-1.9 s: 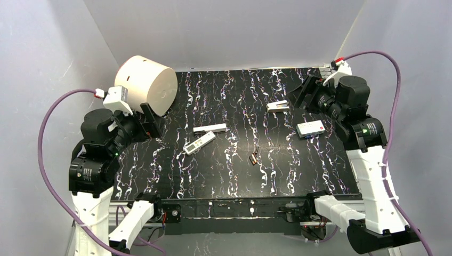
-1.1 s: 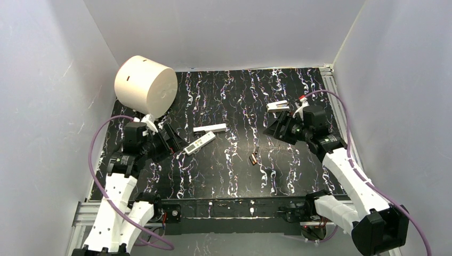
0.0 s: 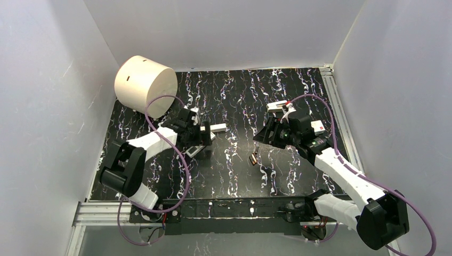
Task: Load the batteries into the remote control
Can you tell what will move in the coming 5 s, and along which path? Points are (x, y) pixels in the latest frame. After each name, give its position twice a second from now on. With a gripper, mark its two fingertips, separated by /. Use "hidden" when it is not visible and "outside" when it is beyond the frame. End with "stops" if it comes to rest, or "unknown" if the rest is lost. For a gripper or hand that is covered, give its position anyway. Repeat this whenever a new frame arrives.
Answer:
white remote control: (200, 145) (202, 148) (206, 147) (226, 148) (238, 148) (245, 143) (245, 139) (241, 139) (239, 138) stops
white battery cover: hidden hidden hidden (243, 139) (246, 139) (256, 131) (255, 128) (253, 133) stops
left gripper: (206, 147)/(210, 141) (208, 153)/(198, 147) (211, 149)/(201, 146) (229, 152)/(223, 146) (242, 151)/(237, 145) (245, 148)/(242, 143) (243, 147)/(241, 141) (238, 147)/(234, 141) (239, 143)/(234, 137) (238, 142)/(233, 136) (233, 140)/(230, 134)
right gripper: (253, 139)/(263, 144) (253, 141)/(263, 145) (254, 141)/(264, 145) (246, 135)/(256, 142) (246, 133)/(254, 141) (251, 134)/(256, 137) (250, 129)/(254, 135) (252, 128)/(256, 137) (251, 128)/(254, 138) (248, 124)/(250, 141) (245, 127)/(246, 141)

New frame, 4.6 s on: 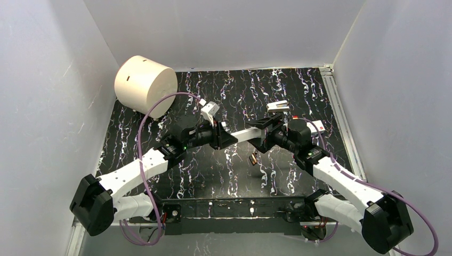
white remote control: (242, 136) (237, 135) (232, 134) (231, 133) (231, 132) (229, 129) (226, 127) (226, 130) (225, 132) (225, 132) (219, 135)
white battery cover: (254, 132) (249, 134) (244, 135) (244, 134) (244, 133) (243, 130) (240, 127) (241, 131) (240, 132) (239, 132) (256, 128)
left gripper: (237, 142)/(233, 136) (232, 139)/(228, 133) (227, 137)/(224, 130) (225, 135)/(223, 129) (224, 133)/(222, 128) (222, 131)/(220, 126) (219, 130)/(217, 125) (217, 132)/(215, 128) (217, 133)/(215, 129) (217, 133)/(215, 129) (214, 137)/(211, 133)
right gripper: (247, 122)/(249, 141) (244, 129)/(245, 141) (240, 136)/(242, 140) (240, 134)/(242, 137) (239, 131)/(241, 135) (237, 128)/(240, 133) (237, 126)/(241, 133) (241, 126)/(246, 132) (242, 129)/(246, 133) (242, 130)/(244, 134) (256, 127)/(258, 130)

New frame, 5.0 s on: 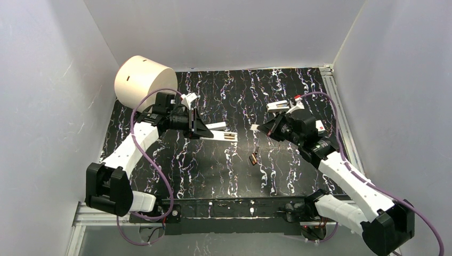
white remote control: (218, 136) (218, 139) (220, 143) (227, 149) (225, 154) (224, 155) (223, 139) (220, 116) (220, 116) (220, 118) (209, 129)
white battery cover: (257, 128) (270, 141) (280, 151) (280, 151) (280, 151) (280, 151) (280, 151) (280, 151) (280, 151) (280, 151) hidden
left gripper: (213, 137)/(211, 133) (212, 141)/(210, 137) (214, 145)/(212, 141) (221, 149)/(219, 145) (220, 155)/(218, 149) (219, 157)/(218, 150) (223, 140)/(220, 135) (222, 120)/(218, 117) (225, 117)/(220, 114) (224, 120)/(220, 117) (212, 129)/(208, 126)
right gripper: (257, 127)/(259, 130) (269, 140)/(273, 145) (272, 147)/(277, 153) (253, 141)/(258, 147) (241, 152)/(242, 165) (237, 161)/(235, 171) (228, 154)/(227, 158) (221, 137)/(222, 140) (219, 136)/(221, 139) (221, 139)/(223, 142) (242, 147)/(246, 150)

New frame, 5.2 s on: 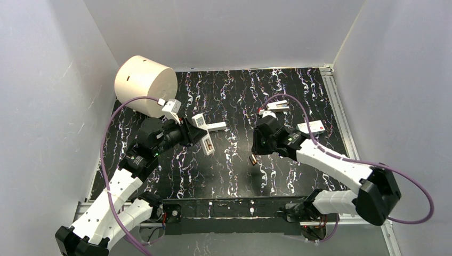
white remote control: (203, 134) (204, 136) (204, 137) (206, 138) (207, 138) (208, 139) (219, 132) (225, 126) stops
left gripper: (207, 133)/(202, 130) (207, 134)/(202, 131) (208, 135)/(203, 132) (210, 135)/(205, 133) (211, 136)/(206, 133) (213, 136)/(208, 134) (222, 129)/(218, 127) (228, 123)/(223, 121) stops
right gripper: (252, 151)/(257, 153) (251, 155)/(257, 157) (251, 156)/(257, 158) (252, 154)/(257, 155) (252, 152)/(258, 153) (253, 151)/(258, 151) (242, 131)/(246, 134) (229, 129)/(232, 133) (224, 130)/(228, 135) stops

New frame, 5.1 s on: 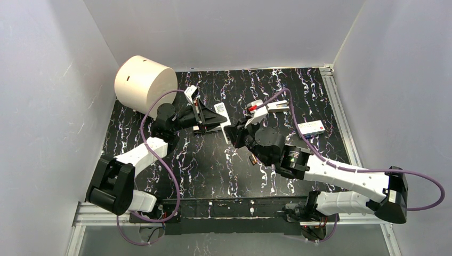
right gripper: (224, 127)/(227, 132) (225, 129)/(227, 132) (223, 129)/(227, 133) (229, 126)/(236, 137) (232, 124)/(242, 141) (226, 126)/(237, 141) (223, 121)/(233, 137) stops

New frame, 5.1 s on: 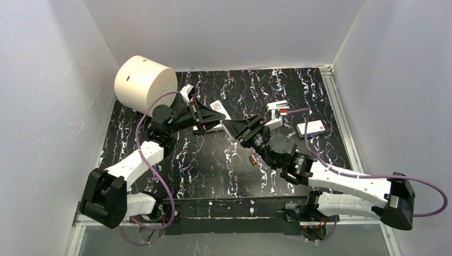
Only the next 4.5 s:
white remote control: (223, 120) (224, 121) (224, 122) (218, 132) (211, 143) (210, 145) (210, 145) (210, 145) (211, 145) (215, 144)
black and copper battery: hidden (231, 132) (230, 132) (223, 143) (216, 154) (214, 155) (214, 156) (214, 156) (215, 156) (219, 154)
left gripper: (226, 117)/(222, 115) (227, 118)/(222, 115) (227, 118)/(222, 116) (220, 129)/(216, 127) (214, 140)/(209, 138) (212, 142)/(207, 140) (212, 143)/(207, 140) (212, 143)/(207, 140) (212, 143)/(208, 140) (217, 142)/(212, 139)
right gripper: (222, 121)/(232, 136) (229, 126)/(236, 135) (227, 129)/(232, 136) (240, 140)/(245, 145) (252, 152)/(257, 155) (249, 161)/(255, 162) (248, 164)/(254, 164) (247, 164)/(251, 163) (243, 160)/(247, 161) (235, 155)/(239, 157)

